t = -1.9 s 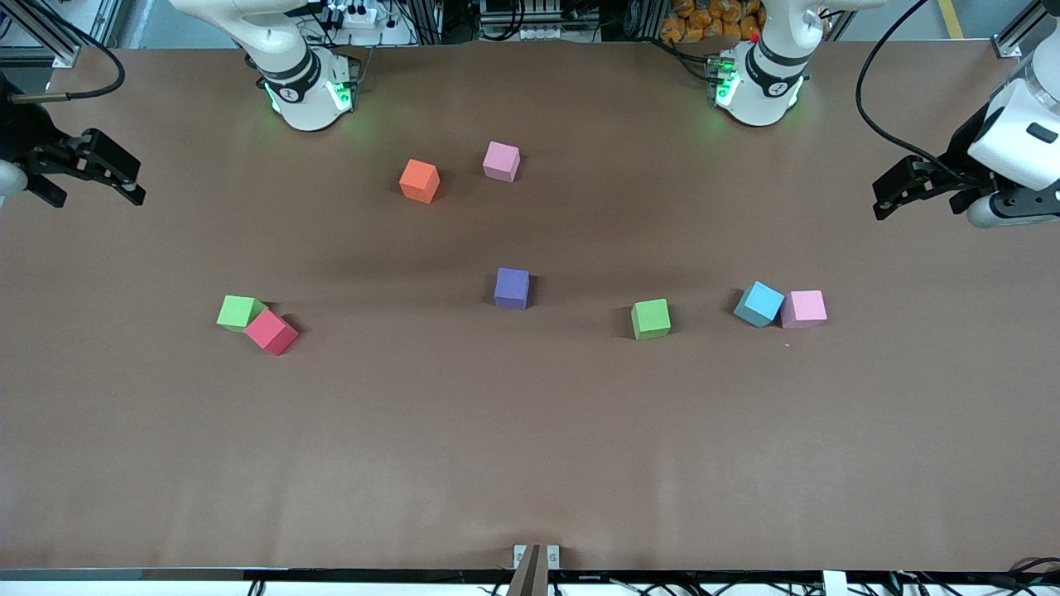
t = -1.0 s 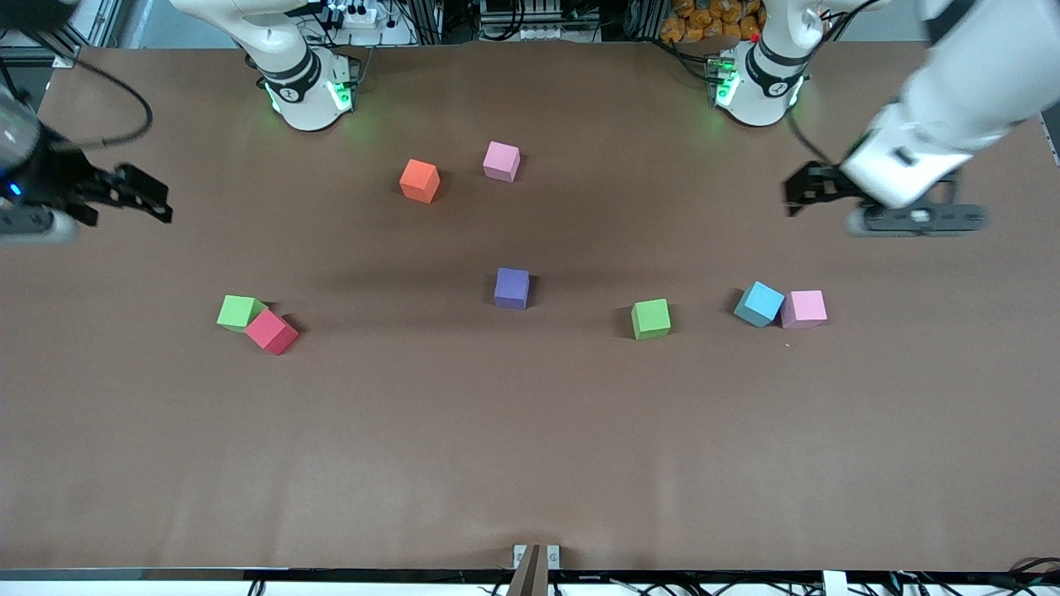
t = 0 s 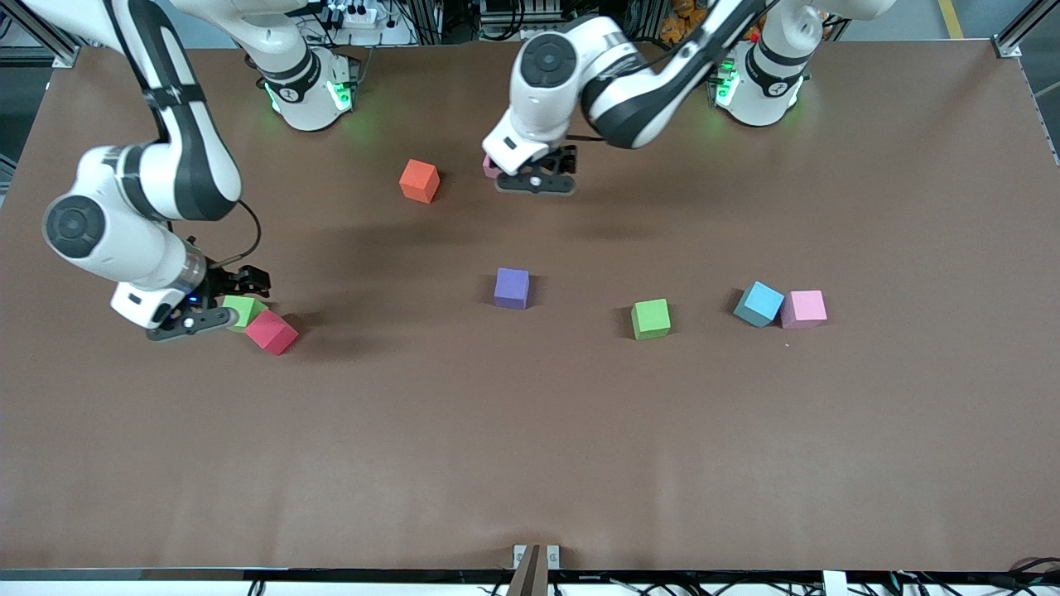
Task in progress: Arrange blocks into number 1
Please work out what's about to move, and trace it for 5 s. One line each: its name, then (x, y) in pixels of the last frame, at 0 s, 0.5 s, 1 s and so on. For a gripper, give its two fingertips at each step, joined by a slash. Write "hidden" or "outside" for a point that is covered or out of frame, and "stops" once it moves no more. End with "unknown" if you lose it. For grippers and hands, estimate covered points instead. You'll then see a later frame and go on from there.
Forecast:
pink block: (502, 161) (502, 161) (502, 161) (500, 162) (504, 163) (517, 161) (522, 156) (523, 153) (523, 152) (523, 152) hidden
red block: (272, 331) (272, 331) (272, 331) (272, 333) (285, 331) (309, 324) (373, 304) (413, 288) (437, 270) (465, 249) (486, 229)
robot's left gripper: (507, 174)/(553, 176) (481, 161)/(523, 166) (480, 155)/(519, 163) (478, 152)/(515, 160) (487, 160)/(513, 161) (504, 158)/(530, 156) (508, 149)/(533, 148) (509, 149)/(540, 148) (500, 146)/(540, 145) (518, 151)/(563, 149) (594, 190)/(644, 189)
robot's right gripper: (217, 306)/(264, 293) (233, 330)/(276, 309) (241, 335)/(281, 313) (246, 342)/(286, 321) (255, 339)/(281, 325) (282, 327)/(310, 316) (352, 305)/(380, 300) (405, 276)/(433, 274) (405, 276)/(432, 275) (441, 252)/(468, 253) (487, 198)/(513, 201)

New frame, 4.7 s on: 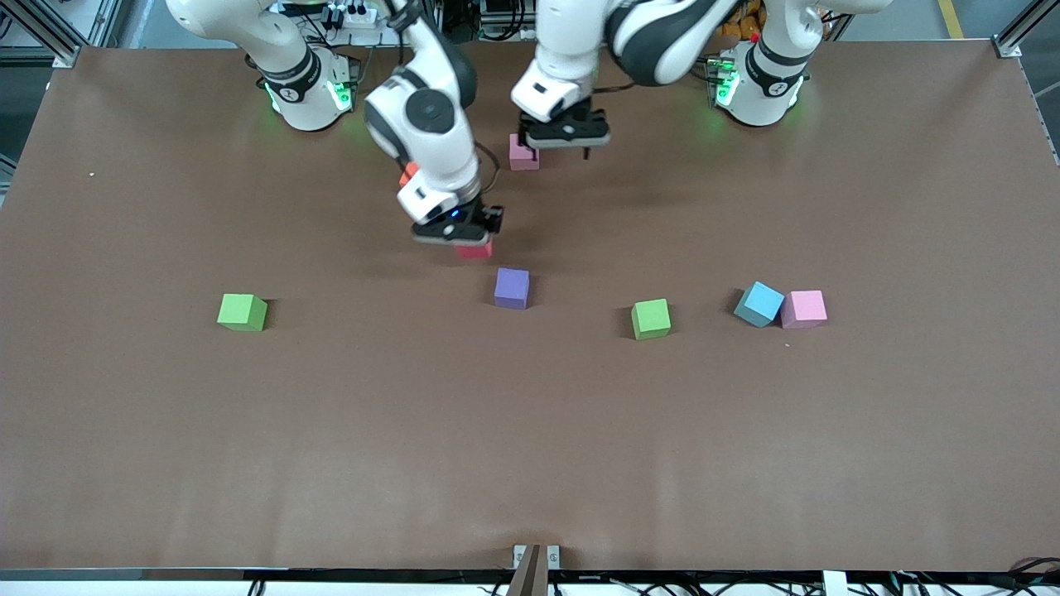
red block: (474, 242) (492, 222) (510, 202) (522, 189) (522, 186) stops
robot's left gripper: (537, 159)/(584, 157) (627, 214)/(678, 212) (668, 265)/(720, 261) (661, 280)/(715, 277) (614, 292)/(667, 293) (606, 297)/(659, 295) (609, 299)/(661, 296) (608, 299)/(661, 296) (553, 301)/(604, 304) (497, 298)/(543, 307) (486, 285)/(529, 295)
robot's right gripper: (460, 234)/(487, 236) (497, 192)/(523, 197) (505, 192)/(529, 197) (513, 183)/(537, 188) (515, 182)/(539, 187) (510, 178)/(534, 183) (508, 177)/(535, 183) (503, 174)/(543, 183) (437, 228)/(480, 238) (313, 276)/(359, 284) (205, 290)/(252, 293)

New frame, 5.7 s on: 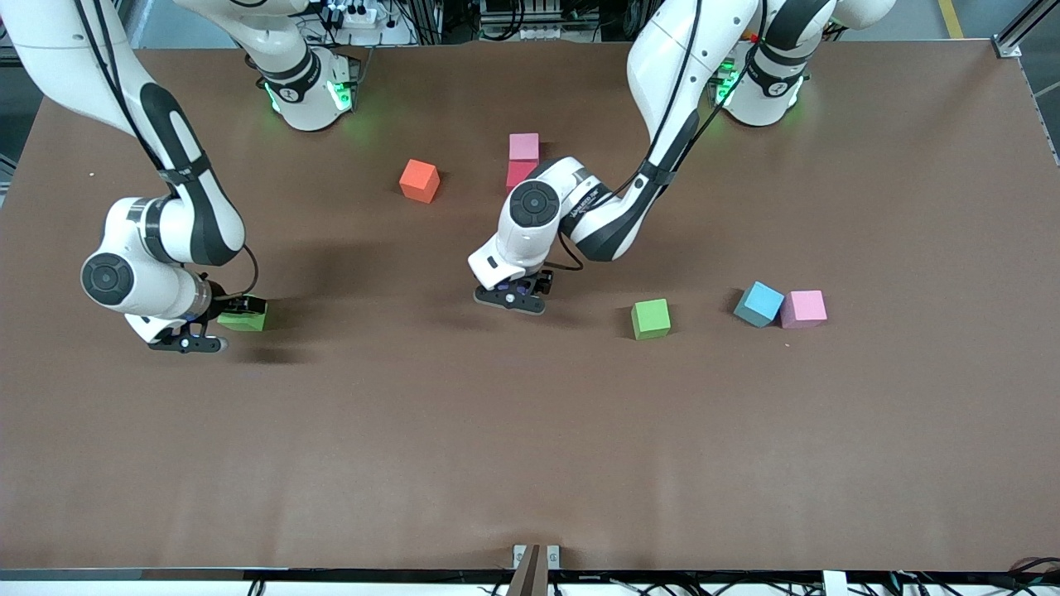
purple block: (512, 288) (516, 280) (518, 255) (520, 234) (521, 227) (520, 222) (520, 218) stops
green block: (242, 311) (241, 312) (243, 312) (249, 311) (273, 304) (306, 295) (324, 292) (343, 289) (362, 286) (405, 279) (472, 266)
robot's left gripper: (489, 284)/(528, 292) (495, 283)/(522, 284) (508, 246)/(533, 245) (504, 237)/(528, 238) (508, 227)/(532, 228) (504, 221)/(527, 224) (504, 218)/(527, 220) (505, 209)/(528, 211) (504, 207)/(539, 210) (511, 220)/(555, 221) (586, 277)/(632, 273)
robot's right gripper: (216, 307)/(259, 309) (224, 310)/(260, 312) (231, 311)/(258, 312) (239, 307)/(267, 308) (264, 305)/(293, 303) (308, 288)/(337, 286) (338, 281)/(369, 280) (342, 280)/(372, 279) (346, 281)/(377, 281) (387, 275)/(417, 276) (467, 260)/(496, 262)

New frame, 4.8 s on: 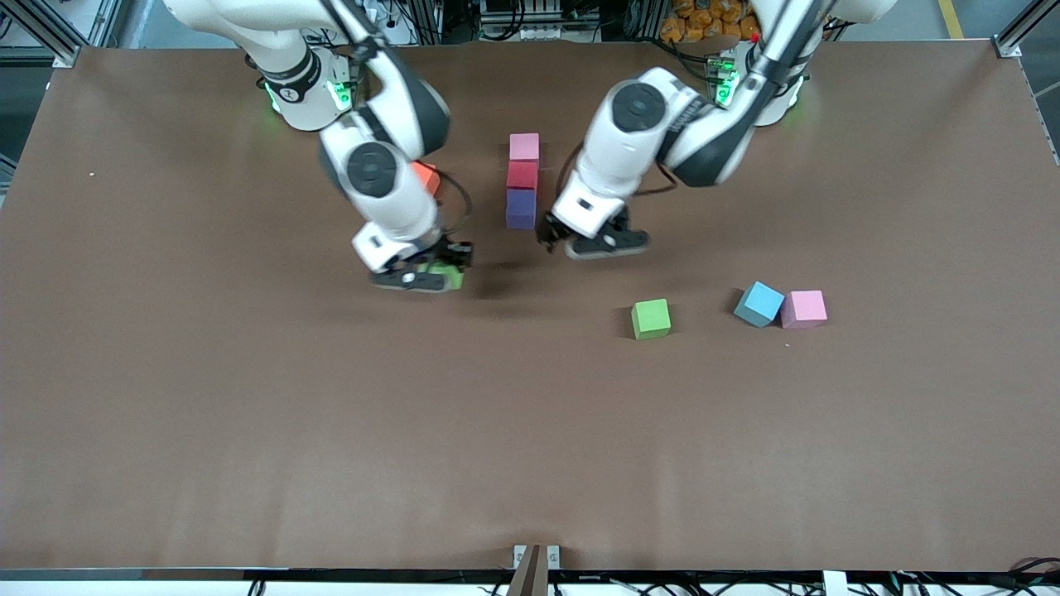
green block: (442, 272) (504, 260) (519, 249) (523, 240) (522, 235) (521, 234) (520, 233) (520, 233) hidden hidden hidden
green block: (651, 318) (651, 318) (651, 318) (651, 318) (650, 318) (644, 319) (620, 311) hidden hidden hidden hidden
robot's left gripper: (549, 250)/(595, 245) (629, 299)/(676, 300) (651, 315)/(698, 318) (639, 314)/(683, 312) (634, 320)/(677, 316) (636, 322)/(660, 320) (608, 310)/(631, 309) (565, 294)/(588, 292) (530, 275)/(552, 276) (519, 266)/(541, 268) (511, 262)/(534, 264)
robot's right gripper: (430, 265)/(460, 268) (491, 258)/(519, 259) (505, 246)/(532, 247) (510, 236)/(536, 237) (509, 232)/(535, 233) (498, 226)/(538, 232) (491, 246)/(533, 255) (402, 292)/(449, 299) (283, 314)/(334, 315) (229, 320)/(279, 317) (228, 291)/(277, 287)

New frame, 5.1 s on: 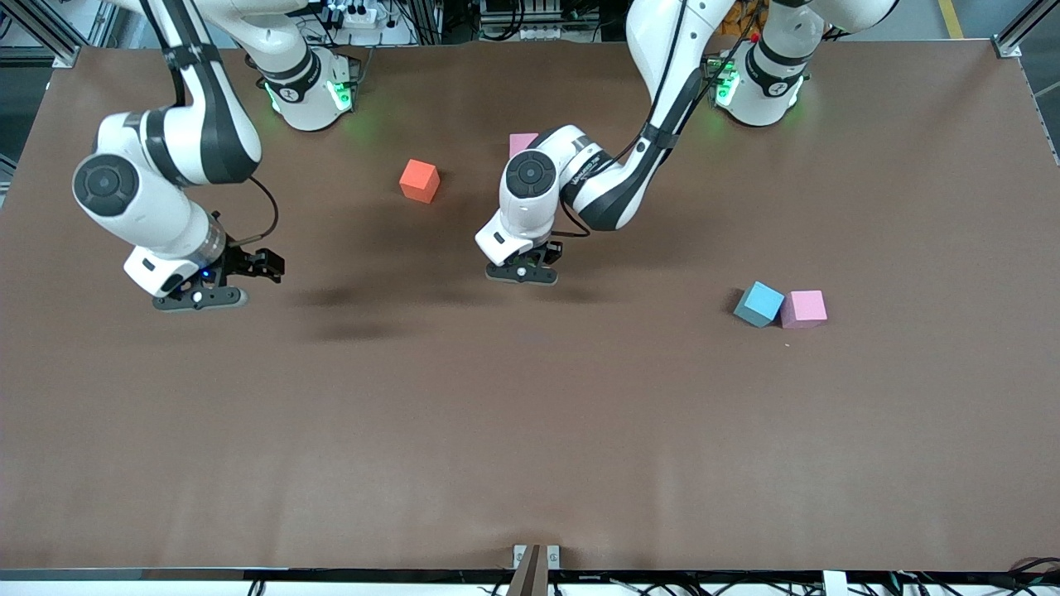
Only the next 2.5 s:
robot's left gripper: (511, 262)/(533, 264) (507, 262)/(529, 263) (499, 261)/(533, 263) (537, 275)/(586, 271) (661, 289)/(714, 272) (810, 280)/(869, 269)
robot's right gripper: (227, 284)/(276, 279) (199, 277)/(253, 271) (145, 263)/(209, 255) (102, 243)/(172, 234) (97, 233)/(168, 223) (72, 233)/(143, 225)

